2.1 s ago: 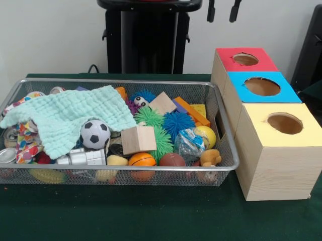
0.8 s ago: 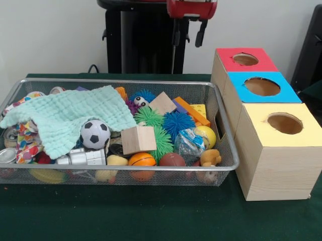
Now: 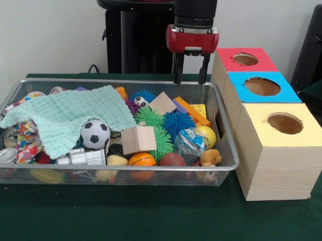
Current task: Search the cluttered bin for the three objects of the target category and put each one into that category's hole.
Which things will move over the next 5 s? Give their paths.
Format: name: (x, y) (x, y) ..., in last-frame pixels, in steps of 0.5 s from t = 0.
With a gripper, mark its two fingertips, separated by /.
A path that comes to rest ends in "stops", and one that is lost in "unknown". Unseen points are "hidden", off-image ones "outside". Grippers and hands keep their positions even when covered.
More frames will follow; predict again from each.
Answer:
gripper: (197, 84)/(179, 84) (216, 98)/(198, 99) (219, 112)/(201, 112) (218, 123)/(200, 124) (216, 138)/(198, 139) (212, 147)/(194, 148) (210, 155)/(192, 156) (211, 161)/(192, 162) (217, 160)/(198, 162) (222, 155)/(202, 158) (221, 158)/(202, 160)

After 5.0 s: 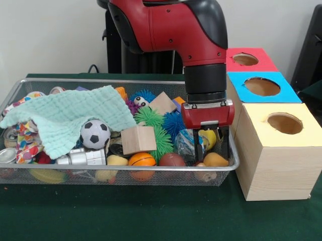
brown plush monkey: (211, 167) (209, 168) (208, 168) (209, 164) (214, 154) (220, 137) (220, 109) (218, 82) (222, 57) (232, 43) (229, 44)
gripper: (221, 158)/(202, 160) (219, 161)/(199, 162) (215, 163)/(212, 164) (214, 162)/(214, 162) (220, 149)/(220, 149) (229, 127)/(229, 127) (226, 105)/(226, 105) (225, 78)/(225, 78) (226, 53)/(226, 53) (239, 39)/(239, 39) (234, 40)/(234, 40)

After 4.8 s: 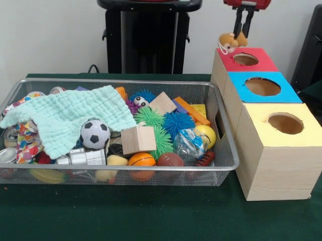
brown plush monkey: (232, 41) (224, 49) (232, 47) (247, 41) (246, 44) (236, 46) (233, 40) (235, 37) (239, 40) (243, 46) (244, 54)
gripper: (240, 38)/(240, 38) (231, 43)/(231, 43) (231, 47)/(231, 47) (251, 39)/(251, 39) (250, 42)/(250, 42) (243, 48)/(243, 48) (236, 40)/(236, 40) (239, 34)/(239, 34) (244, 37)/(244, 37) (254, 40)/(254, 40) (249, 48)/(249, 48)

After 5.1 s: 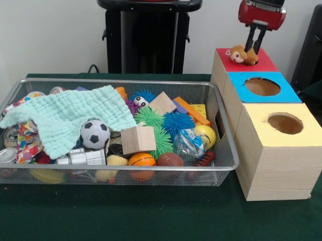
brown plush monkey: (243, 55) (243, 57) (243, 59) hidden hidden hidden (243, 65) (243, 65) hidden hidden hidden
gripper: (248, 54)/(248, 54) (248, 57)/(248, 57) (248, 63)/(248, 63) (242, 78)/(242, 78) (240, 83)/(240, 83) (243, 75)/(243, 75) (243, 65)/(243, 65) (246, 65)/(240, 64) (250, 61)/(235, 57) (247, 53)/(232, 49) (239, 54)/(223, 50)

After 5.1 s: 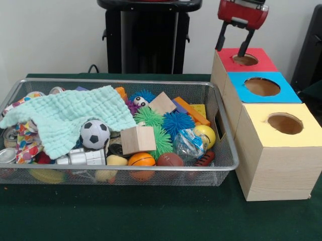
gripper: (236, 55)/(220, 50) (209, 59)/(192, 53) (199, 62)/(182, 56) (190, 65)/(173, 60) (173, 80)/(155, 75) (156, 99)/(136, 94) (150, 120)/(130, 117) (158, 133)/(138, 131) (156, 141)/(136, 139) (149, 143)/(129, 141) (133, 146)/(112, 145)

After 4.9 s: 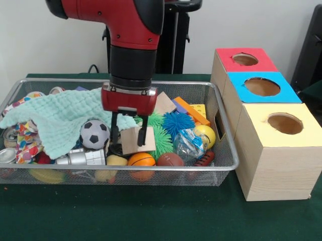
wooden cube: (138, 140) (138, 140) (138, 141) (137, 141) (136, 140) (133, 141) (130, 143) (129, 143) (129, 143) (130, 142) (133, 143)
gripper: (135, 146)/(115, 144) (131, 152)/(111, 151) (136, 165)/(116, 164) (136, 167)/(116, 165) (133, 160)/(114, 157) (125, 158)/(105, 155) (100, 160)/(81, 156) (107, 167)/(88, 163) (113, 163)/(93, 159) (117, 163)/(98, 160) (126, 168)/(107, 165)

